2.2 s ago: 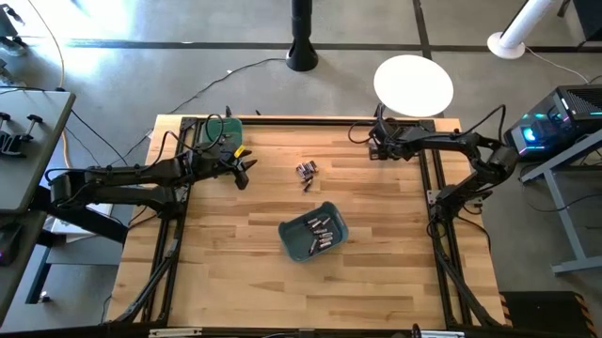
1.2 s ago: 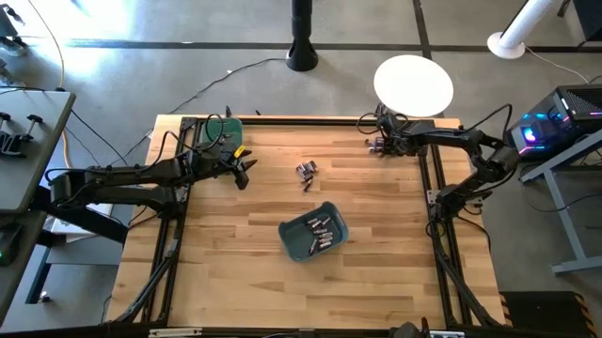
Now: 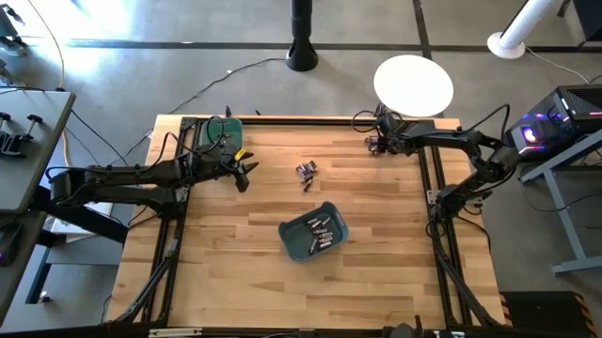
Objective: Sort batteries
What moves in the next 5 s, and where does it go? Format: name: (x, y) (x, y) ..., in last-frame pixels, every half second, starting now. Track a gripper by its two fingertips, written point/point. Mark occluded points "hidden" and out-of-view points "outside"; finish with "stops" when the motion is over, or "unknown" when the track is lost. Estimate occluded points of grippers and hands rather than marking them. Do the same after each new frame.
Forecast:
black and copper battery: hidden (393, 149) hidden hidden hidden hidden hidden hidden hidden (283, 187) (278, 187)
robot's left gripper: (254, 155)/(258, 163) (254, 155)/(258, 163) (254, 155)/(258, 163) (254, 155)/(258, 163) (254, 155)/(258, 163) (254, 156)/(259, 164) (254, 156)/(259, 164) (260, 153)/(264, 162) (277, 170)/(277, 182) (280, 175)/(279, 189) (280, 183)/(278, 196)
robot's right gripper: (385, 146)/(394, 146) (391, 131)/(400, 132) (396, 159)/(403, 158) (393, 159)/(402, 158) (395, 159)/(406, 156) (389, 166)/(393, 165) (377, 179)/(378, 178) (321, 171)/(322, 170) (299, 180)/(300, 178) (281, 189)/(281, 187) (276, 189)/(276, 187)

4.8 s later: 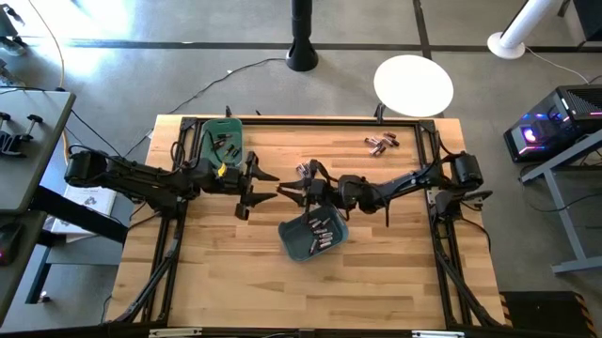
robot's left gripper: (279, 181)/(277, 194) (281, 184)/(279, 195) (281, 189)/(280, 191) (253, 145)/(254, 147) (226, 135)/(228, 136) (228, 146)/(230, 147) (226, 145)/(232, 149) (232, 131)/(239, 138) (253, 146)/(258, 154) (257, 156)/(261, 164) (257, 155)/(261, 164)
robot's right gripper: (277, 190)/(278, 188) (276, 189)/(276, 187) (276, 192)/(277, 188) (299, 178)/(305, 170) (302, 191)/(307, 181) (302, 191)/(307, 182) (302, 191)/(307, 182) (314, 182)/(319, 173) (372, 159)/(381, 155) (377, 158)/(390, 155) (376, 157)/(388, 155)

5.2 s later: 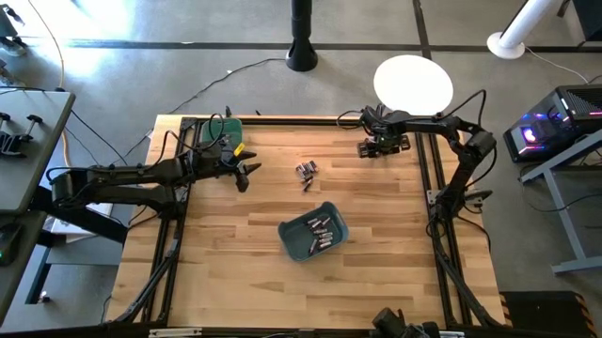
robot's left gripper: (257, 155)/(261, 164) (257, 156)/(261, 164) (257, 156)/(261, 164) (257, 156)/(261, 164) (257, 156)/(261, 164) (256, 157)/(261, 165) (260, 155)/(264, 164) (268, 169)/(266, 183) (276, 167)/(275, 181) (277, 177)/(276, 188) (279, 176)/(277, 191)
robot's right gripper: (376, 155)/(387, 154) (377, 151)/(388, 150) (371, 153)/(379, 150) (372, 150)/(381, 148) (370, 150)/(377, 148) (376, 152)/(377, 152) (321, 154)/(322, 153) (279, 185)/(279, 183) (277, 190)/(277, 189) (276, 193)/(276, 192) (277, 189)/(278, 187)

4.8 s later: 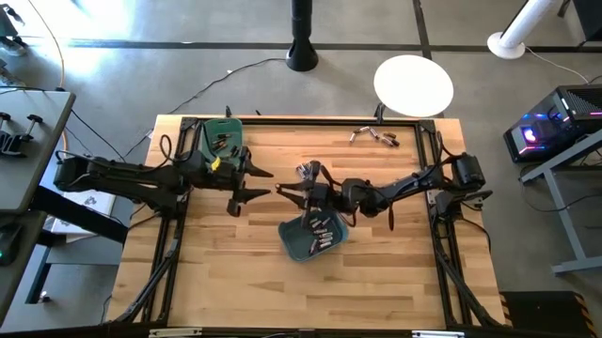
blue-gray bin with batteries: (313, 232) (313, 232) (313, 232) (313, 232) (313, 232) (313, 232) (313, 232) (313, 232) (313, 232) (320, 227) (325, 225)
robot's left gripper: (273, 176)/(271, 190) (283, 178)/(281, 191) (281, 191)/(281, 194) (262, 158)/(263, 161) (230, 143)/(232, 144) (228, 149)/(230, 150) (230, 148)/(235, 152) (227, 131)/(234, 138) (241, 139)/(246, 148) (246, 144)/(250, 153) (246, 144)/(251, 153)
robot's right gripper: (278, 189)/(278, 187) (277, 190)/(278, 188) (277, 192)/(278, 189) (293, 185)/(297, 176) (293, 190)/(296, 180) (293, 191)/(297, 181) (293, 191)/(297, 181) (292, 188)/(295, 178) (303, 187)/(303, 177) (311, 190)/(309, 181) (301, 191)/(298, 181)

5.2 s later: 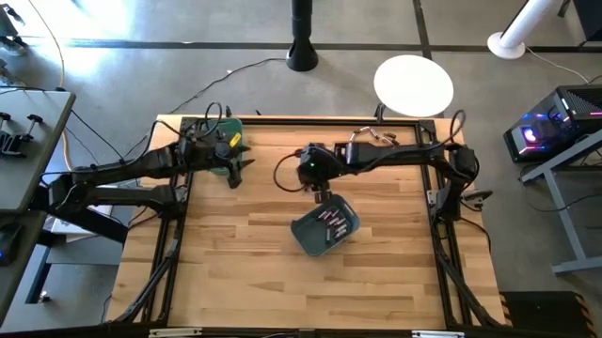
blue-gray bin with batteries: (325, 225) (325, 225) (325, 225) (341, 226) (361, 226) (374, 226) stops
robot's left gripper: (251, 150)/(254, 160) (265, 179)/(265, 191) stops
robot's right gripper: (308, 183)/(307, 173) (335, 249)/(334, 239) (334, 254)/(331, 243) (337, 245)/(337, 243) (363, 247)/(363, 246) (376, 247)/(376, 247) (376, 250)/(377, 240) (324, 211)/(325, 201) (304, 200)/(302, 191) (310, 191)/(308, 183) (308, 194)/(308, 191)

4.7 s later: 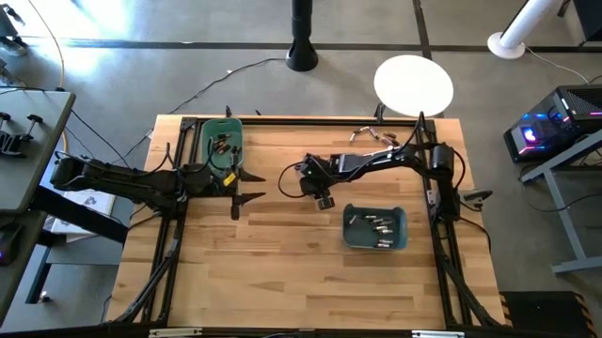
robot's left gripper: (265, 181)/(265, 193) (264, 178)/(265, 190) (247, 177)/(248, 190) (236, 185)/(234, 198) (244, 176)/(243, 193) (259, 184)/(258, 197) (259, 193)/(259, 196) (257, 176)/(258, 179) (238, 148)/(240, 150) (228, 146)/(230, 147) (229, 149)/(233, 152)
robot's right gripper: (311, 192)/(309, 184) (290, 194)/(290, 193) (255, 192)/(255, 191) (255, 192)/(255, 190) (255, 191)/(254, 190) (254, 192)/(254, 191) (254, 193)/(254, 192) (257, 186)/(258, 176) (290, 177)/(294, 168) (288, 183)/(292, 174) (288, 184)/(291, 174)

